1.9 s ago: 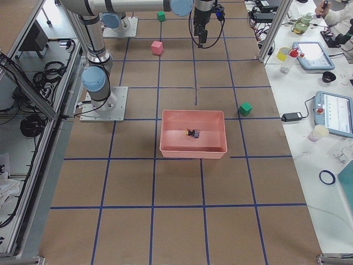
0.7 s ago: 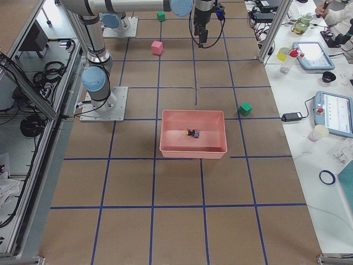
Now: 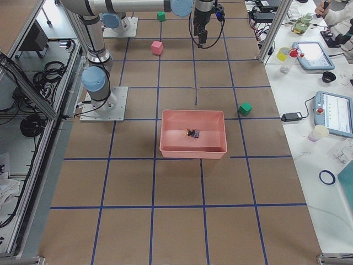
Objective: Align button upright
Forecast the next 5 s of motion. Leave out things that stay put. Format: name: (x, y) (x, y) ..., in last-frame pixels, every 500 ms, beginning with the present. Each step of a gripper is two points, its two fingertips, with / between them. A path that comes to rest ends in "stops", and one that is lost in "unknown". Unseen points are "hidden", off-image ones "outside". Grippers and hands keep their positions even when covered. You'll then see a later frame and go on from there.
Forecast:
robot's right gripper: (196, 36)/(200, 47) (198, 39)/(201, 51) (203, 66)/(204, 80) (204, 96)/(206, 110) (201, 111)/(200, 124) (194, 117)/(192, 130) (190, 123)/(190, 136) (188, 126)/(189, 140) (187, 127)/(188, 141) (187, 128)/(187, 141) (186, 132)/(185, 139)

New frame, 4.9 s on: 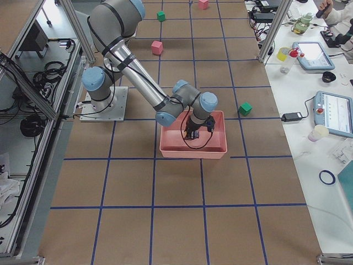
yellow-capped black push button: (192, 134) (199, 125) (206, 116) (212, 107) (212, 85) (212, 63) (211, 54) (210, 55) stops
robot's right gripper: (186, 131)/(186, 140) (186, 132)/(186, 138) (190, 129)/(191, 135) (204, 108)/(205, 114) (209, 76)/(210, 81) (208, 56)/(207, 61) (206, 52)/(206, 57) (205, 55)/(205, 59) (205, 54)/(205, 60) (203, 45)/(206, 55) (200, 42)/(204, 53)

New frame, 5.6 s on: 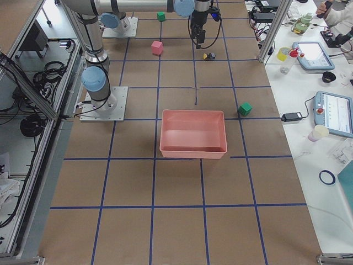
yellow-capped black push button: (209, 56) (209, 56) (209, 56) (209, 56) (209, 56) (209, 56) (209, 56) (209, 56) (210, 54) (210, 50) (209, 45)
robot's left gripper: (199, 12)/(199, 19) (203, 27)/(203, 35) (204, 39)/(204, 47) (205, 46)/(207, 54) (206, 51)/(208, 58) (207, 52)/(208, 59) (207, 53)/(208, 59) (206, 54)/(207, 59) (207, 54)/(207, 58) (209, 50)/(209, 53) (206, 43)/(207, 46)
robot's right gripper: (193, 40)/(198, 49) (191, 32)/(195, 43) (190, 32)/(194, 43) (192, 34)/(195, 46) (191, 34)/(193, 45) (190, 36)/(193, 47) (189, 39)/(191, 49) stops

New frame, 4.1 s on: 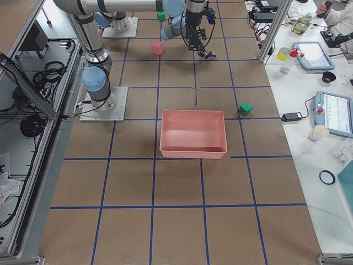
yellow-capped black push button: (210, 54) (210, 49) (209, 44) (203, 48) (198, 51) (195, 55) stops
robot's left gripper: (207, 54)/(208, 57) (209, 48)/(210, 52) (205, 42)/(206, 46) (200, 46)/(203, 48) (195, 50)/(200, 52) (192, 54)/(197, 55) (191, 54)/(197, 56) (191, 48)/(202, 51) (198, 34)/(207, 36) (199, 17)/(204, 22) outside/(198, 4)

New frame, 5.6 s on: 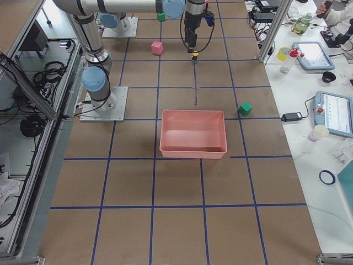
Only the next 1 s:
robot's right gripper: (187, 43)/(189, 53) (187, 35)/(190, 46) (187, 33)/(190, 44)

